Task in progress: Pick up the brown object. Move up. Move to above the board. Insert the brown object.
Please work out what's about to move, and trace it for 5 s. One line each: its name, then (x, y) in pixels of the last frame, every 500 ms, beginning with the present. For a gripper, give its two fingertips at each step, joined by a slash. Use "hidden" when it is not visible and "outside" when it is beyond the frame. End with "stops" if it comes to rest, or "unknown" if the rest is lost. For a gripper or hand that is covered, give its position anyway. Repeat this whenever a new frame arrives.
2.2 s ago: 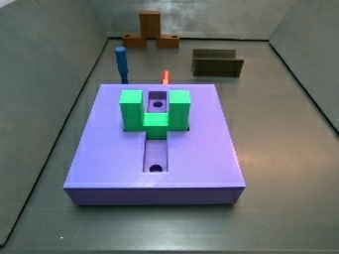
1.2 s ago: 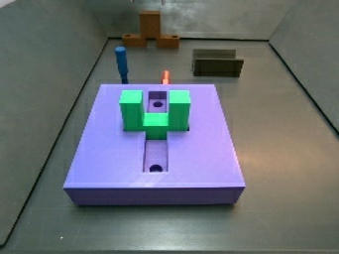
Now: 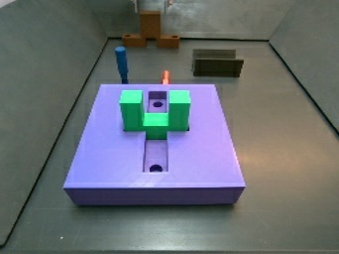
brown T-shaped block: (150, 32) (150, 32) (151, 32) (151, 31) (151, 30) (149, 30) (148, 21) hidden hidden hidden hidden
gripper: (165, 13)/(138, 11) (164, 21)/(138, 19) (164, 27)/(137, 24) (156, 25)/(145, 23) (157, 24)/(145, 23) (155, 24)/(143, 23) (153, 13)/(141, 12) outside outside outside outside

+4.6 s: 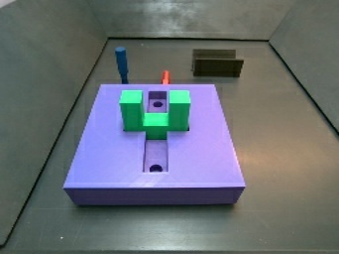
brown T-shaped block: hidden hidden hidden hidden (161, 9) (157, 31) (153, 53) (150, 66) (150, 76) (153, 83) (157, 89)
gripper: outside outside outside outside outside (161, 10)/(144, 3) (153, 36)/(145, 25) (148, 53)/(149, 40) (155, 53)/(156, 40) (158, 55)/(159, 43) (161, 69)/(161, 56)

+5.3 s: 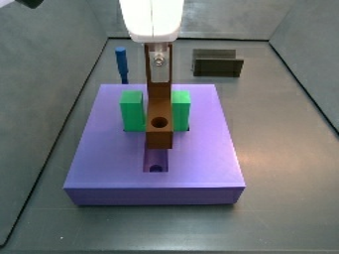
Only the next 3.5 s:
brown T-shaped block: (159, 93) (155, 104) (152, 112) (154, 118) (155, 120) (161, 119) (160, 120) (156, 124)
gripper: (159, 72)/(160, 59) (156, 82)/(158, 68) (153, 92)/(154, 78) (154, 96)/(155, 82) (156, 100)/(156, 86) (160, 98)/(160, 84) (161, 99)/(161, 85) (156, 104)/(157, 89)

